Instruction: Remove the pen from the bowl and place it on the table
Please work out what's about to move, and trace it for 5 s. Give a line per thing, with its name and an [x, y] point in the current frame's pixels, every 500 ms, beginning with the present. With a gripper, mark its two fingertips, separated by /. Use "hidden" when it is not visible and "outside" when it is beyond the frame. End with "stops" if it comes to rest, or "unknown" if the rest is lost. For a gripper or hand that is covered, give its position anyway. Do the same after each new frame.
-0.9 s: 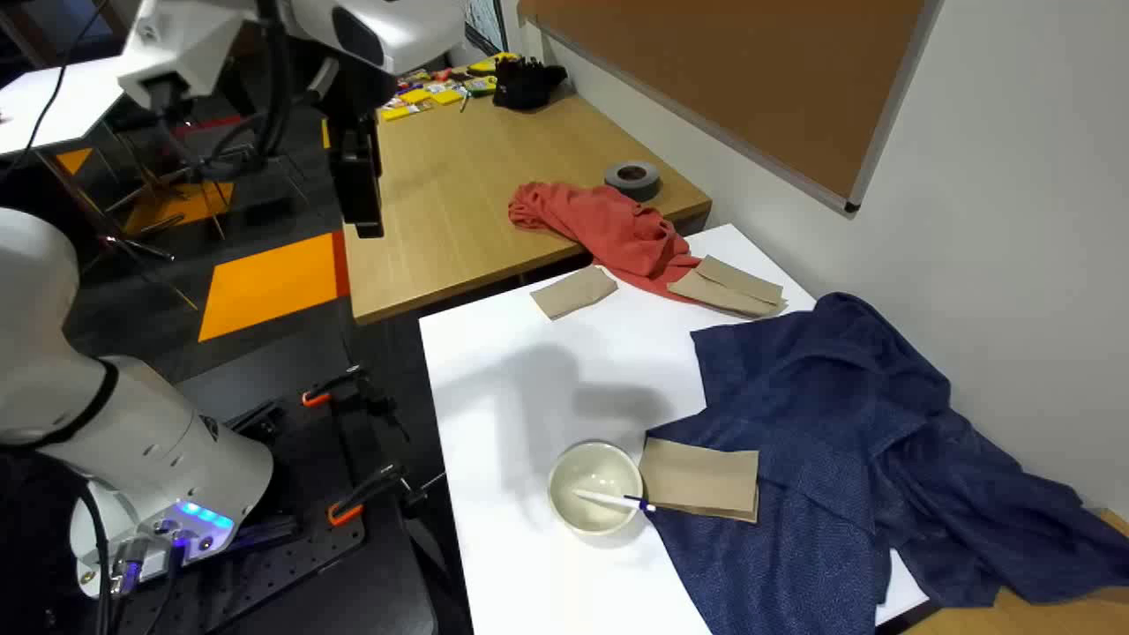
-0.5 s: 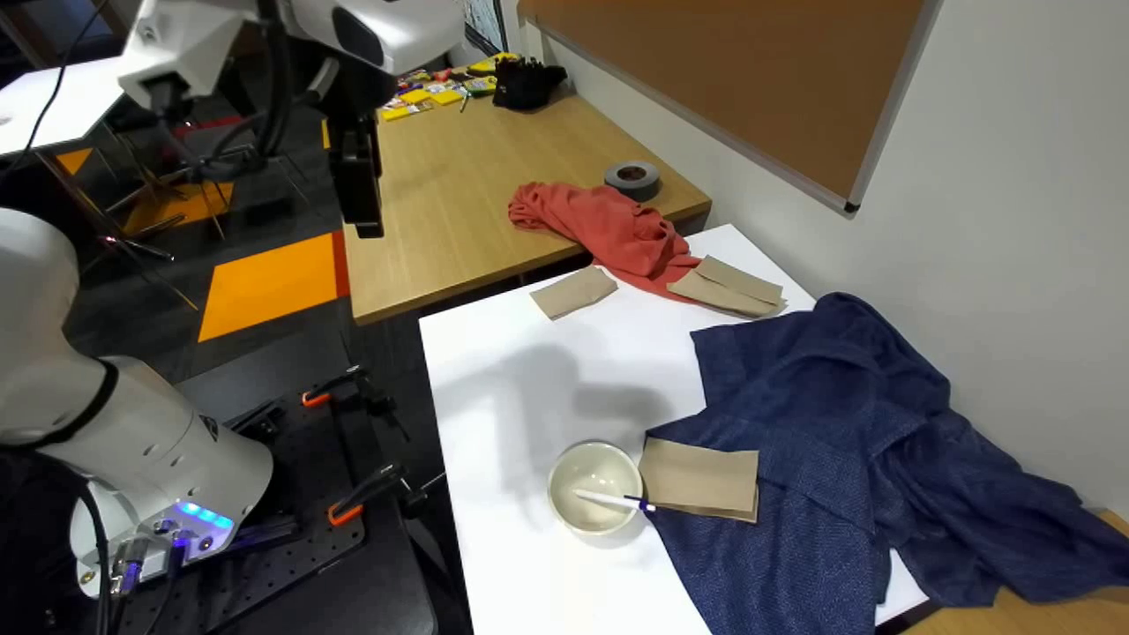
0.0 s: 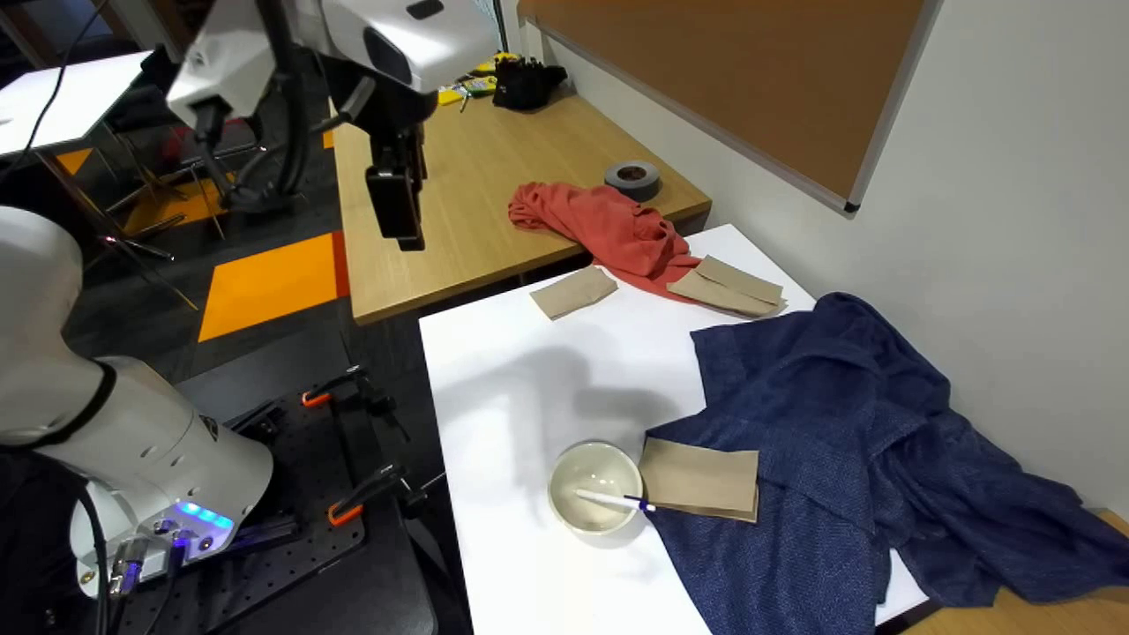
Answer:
gripper: [418, 245]/[420, 180] [484, 291]/[493, 227] [522, 344]/[544, 284] [565, 393]/[593, 334] [571, 422]/[601, 363] [585, 437]/[614, 378] [601, 481]/[628, 424] [599, 505]/[625, 449] [598, 514]/[623, 460] [611, 514]/[624, 485] [624, 517]/[632, 496]

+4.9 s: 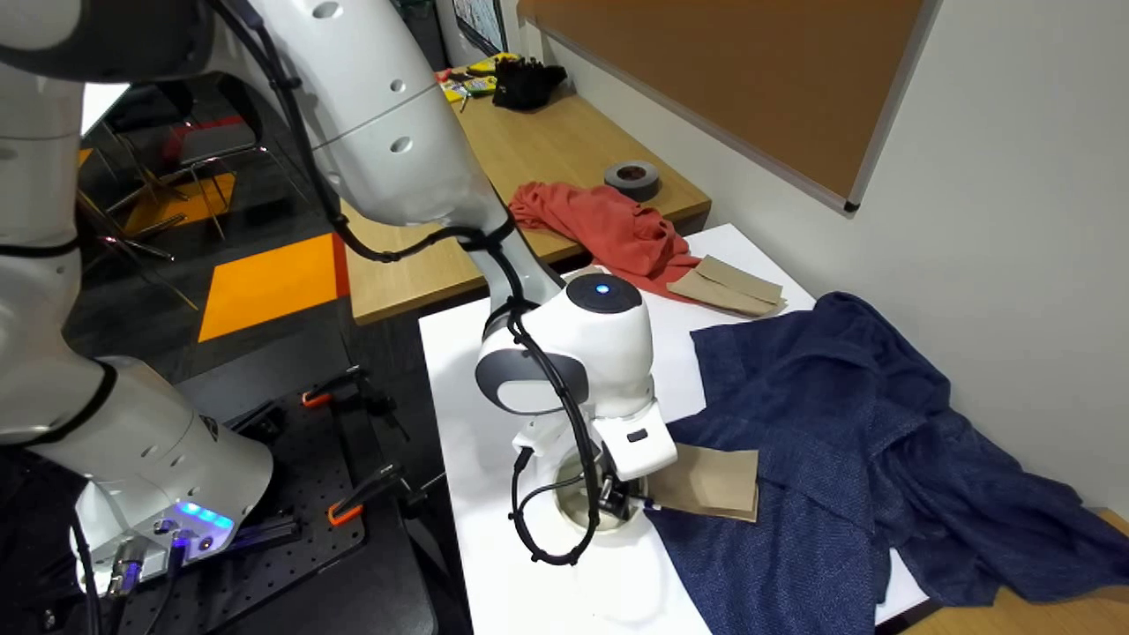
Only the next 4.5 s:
white pen with blue cap: [621, 501] [623, 509] [622, 509] [607, 450] [589, 390] [575, 343] [574, 348] [574, 356] [587, 400] [587, 400]
gripper: [622, 518]/[632, 493] [627, 525]/[632, 514] [628, 528]/[633, 516] [614, 466]/[618, 455] [599, 393]/[599, 384] [586, 353]/[584, 345] [591, 354]/[589, 347] [588, 368]/[586, 361] [591, 377]/[583, 351] [594, 378]/[584, 344]

